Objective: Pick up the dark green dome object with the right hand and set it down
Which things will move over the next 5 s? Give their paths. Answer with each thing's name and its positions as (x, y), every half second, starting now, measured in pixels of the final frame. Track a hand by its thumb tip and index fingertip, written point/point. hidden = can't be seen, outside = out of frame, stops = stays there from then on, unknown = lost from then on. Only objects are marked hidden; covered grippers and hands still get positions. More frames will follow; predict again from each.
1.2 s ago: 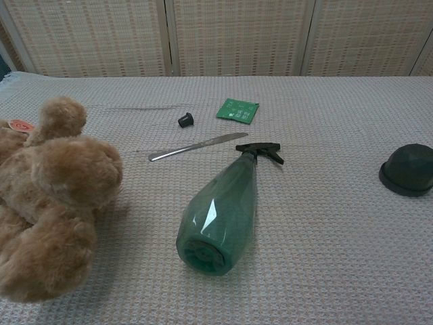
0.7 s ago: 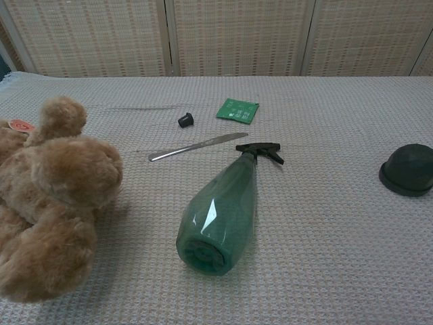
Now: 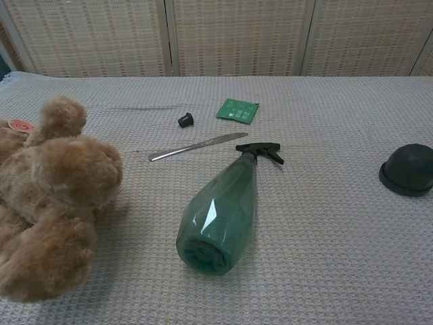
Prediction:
dark green dome cover: (409, 170) (409, 170) (409, 170) (410, 170) (413, 167) (414, 140) (407, 101) hidden (424, 94) (425, 152) (406, 171)
five-fingered robot hand: outside outside (422, 196)/(385, 142) (404, 197)/(379, 158) (405, 194)/(386, 161) (402, 170)/(385, 131) (389, 136)/(372, 85) outside (402, 129)/(389, 74) (415, 182)/(395, 140) (401, 200)/(379, 166)

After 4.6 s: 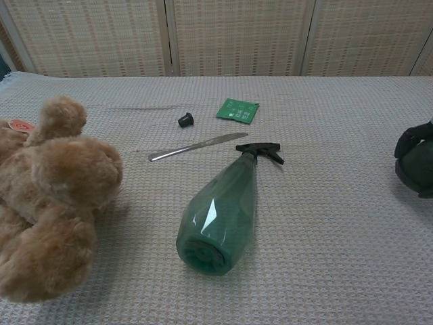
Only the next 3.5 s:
dark green dome cover: (425, 167) (402, 172) (401, 171) (401, 170) (402, 169) (404, 159) (415, 165) (432, 194)
five-fingered robot hand: (419, 196)/(396, 156) (397, 201)/(374, 169) (408, 196)/(372, 148) (418, 189)/(372, 134) (425, 178)/(379, 142) (426, 168)/(387, 140) (427, 158)/(386, 127) outside

